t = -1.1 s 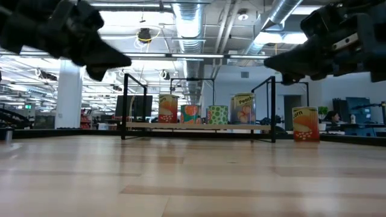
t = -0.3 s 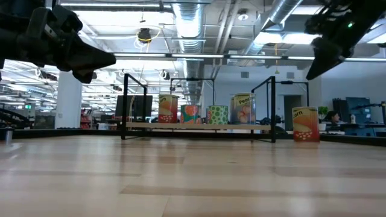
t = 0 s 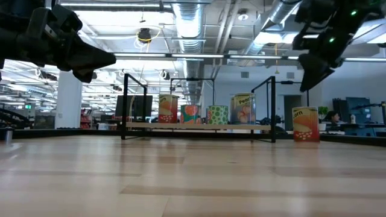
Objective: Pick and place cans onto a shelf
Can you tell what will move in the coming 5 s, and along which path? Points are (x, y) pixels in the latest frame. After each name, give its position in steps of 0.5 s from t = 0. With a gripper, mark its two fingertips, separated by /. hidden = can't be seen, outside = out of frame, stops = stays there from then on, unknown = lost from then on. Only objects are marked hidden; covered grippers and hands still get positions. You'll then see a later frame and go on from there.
orange corn can: (306, 124) (304, 125) (311, 120) (313, 100) (248, 80) (173, 82) (166, 99) (164, 105) stops
robot's right gripper: (301, 90)/(306, 88) (303, 110)/(306, 106) (306, 112)/(306, 111) (326, 82)/(326, 82) (246, 36)/(246, 36) (170, 72)/(170, 72) (164, 85)/(164, 85) (166, 87)/(166, 87) (162, 83)/(162, 82) (169, 37)/(169, 37) (232, 47)/(232, 47)

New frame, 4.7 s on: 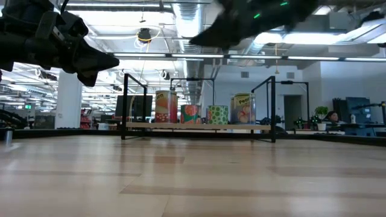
robot's left gripper: (118, 63)/(118, 63) (113, 54)/(113, 54) (105, 58)/(105, 58) stops
robot's right gripper: (190, 43)/(190, 43) (258, 48)/(258, 48) (290, 65)/(290, 65) (301, 55)/(301, 55) (298, 60)/(298, 61) stops

